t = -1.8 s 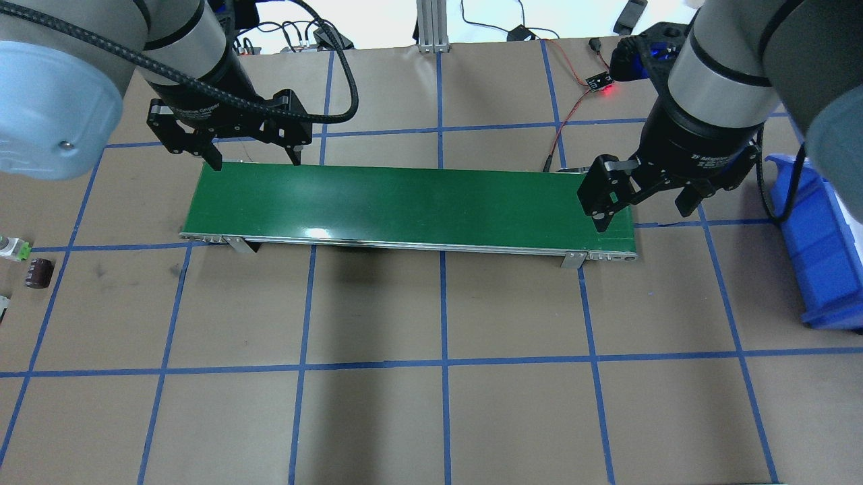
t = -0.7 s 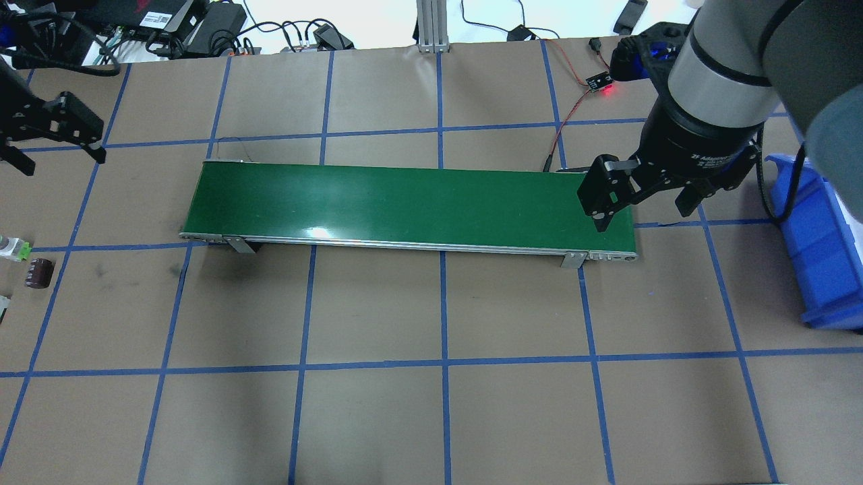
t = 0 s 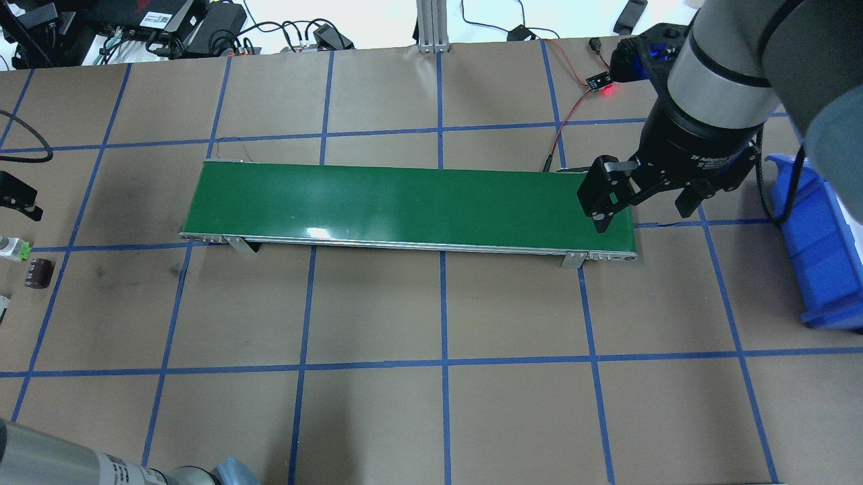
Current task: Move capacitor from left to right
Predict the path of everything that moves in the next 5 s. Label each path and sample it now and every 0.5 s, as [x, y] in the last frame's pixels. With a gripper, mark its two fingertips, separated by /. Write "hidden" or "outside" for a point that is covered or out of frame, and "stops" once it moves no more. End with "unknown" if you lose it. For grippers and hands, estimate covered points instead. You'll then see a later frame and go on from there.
dark cylindrical capacitor: [39, 273] [39, 273] [39, 273] [39, 273] [39, 273] [40, 273] [42, 273] [65, 253] [101, 220] [136, 187] [174, 180]
robot's left gripper: outside/[35, 218] [2, 254]/[50, 250] [12, 264]/[58, 260] [13, 264]/[57, 262] [11, 268]/[56, 266] [15, 274]/[58, 271] [28, 276]/[54, 275] [23, 268]/[39, 267] [40, 222]/[59, 221] [129, 182]/[147, 185] [184, 169]/[200, 173]

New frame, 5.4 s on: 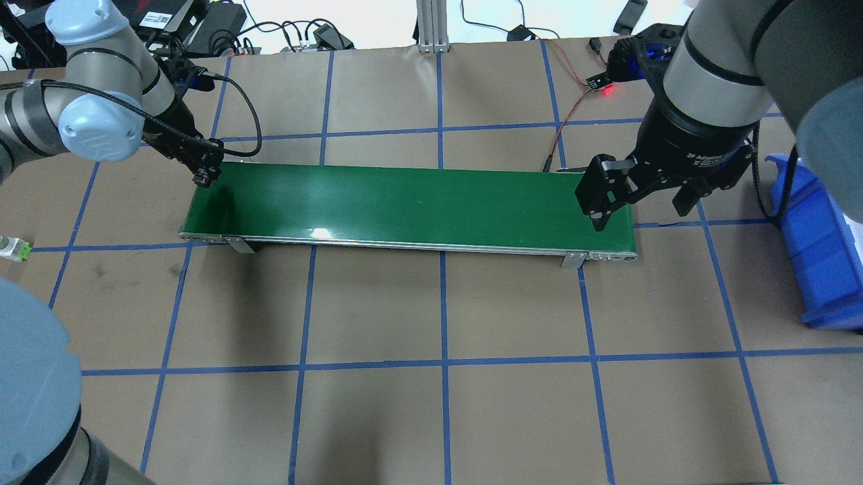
dark cylindrical capacitor: [204, 175] [216, 178] [220, 188] [224, 198] [240, 200] [261, 201] [287, 202] [314, 202] [340, 203] [364, 204] [388, 204]
robot's left gripper: [199, 172]/[215, 176] [209, 176]/[226, 178] [209, 179]/[226, 181] [218, 197]/[235, 198] [221, 195]/[247, 196] [210, 198]/[261, 197] [189, 174]/[250, 173] [210, 160]/[278, 155] [209, 152]/[279, 145] [208, 147]/[280, 139] [205, 136]/[277, 127]
robot's right gripper: [598, 223]/[674, 210] [583, 220]/[656, 210] [575, 192]/[639, 187] [546, 164]/[598, 167] [536, 157]/[583, 162] [535, 181]/[580, 186] [537, 194]/[582, 201] [537, 196]/[582, 204] [533, 195]/[579, 203] [527, 194]/[573, 201] [523, 197]/[570, 202]

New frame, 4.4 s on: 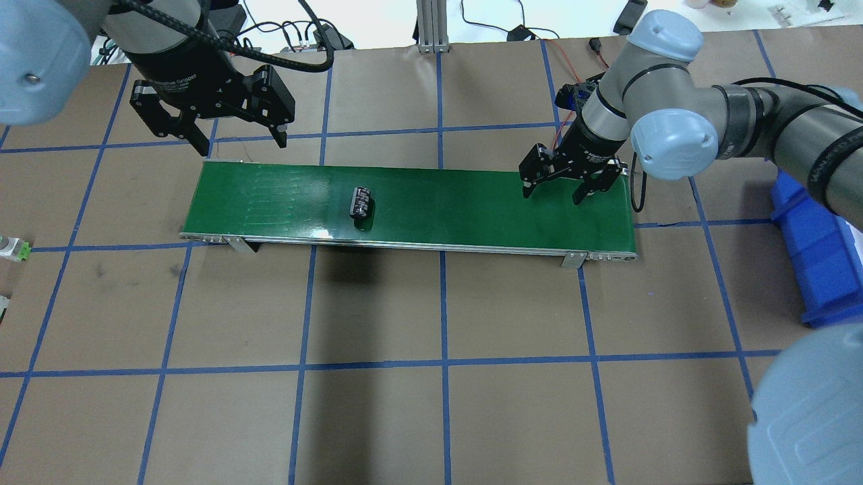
dark cylindrical capacitor: [360, 203] [384, 204] [408, 205] [431, 206] [455, 206] [477, 207] [500, 208] [524, 209] [548, 210] [567, 211] [621, 194]
robot's left gripper: [210, 148]/[281, 140] [206, 138]/[278, 129] [203, 130]/[276, 121] stops
robot's right gripper: [528, 194]/[574, 201] [523, 197]/[570, 202] [523, 196]/[570, 201] [525, 196]/[572, 200] [519, 199]/[566, 203] [489, 204]/[538, 209] [487, 204]/[536, 208] [504, 208]/[552, 207] [523, 210]/[566, 205] [549, 214]/[572, 212] [588, 196]/[605, 194]

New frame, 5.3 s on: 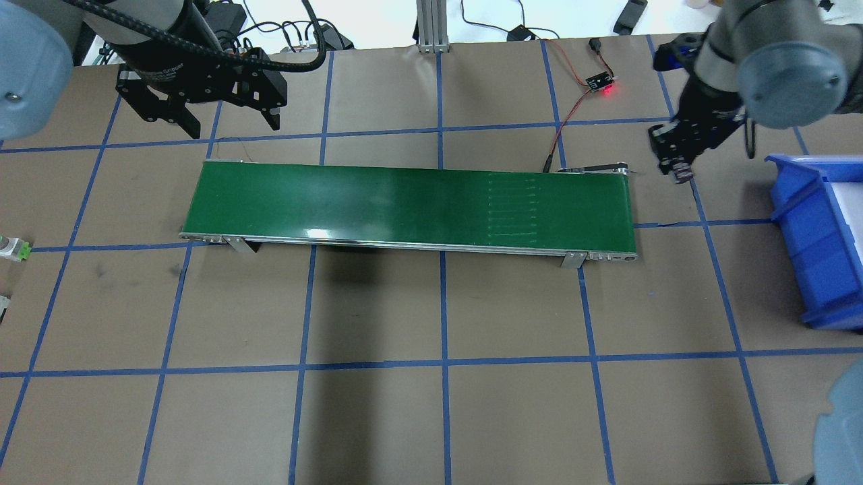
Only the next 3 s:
dark cylindrical capacitor: [681, 170] hidden [860, 213] [852, 211] stops
robot's right gripper: [657, 172]/[674, 168] [833, 176]/[848, 166] outside outside [850, 203]/outside [749, 176]/[813, 154] [617, 181]/[693, 170]

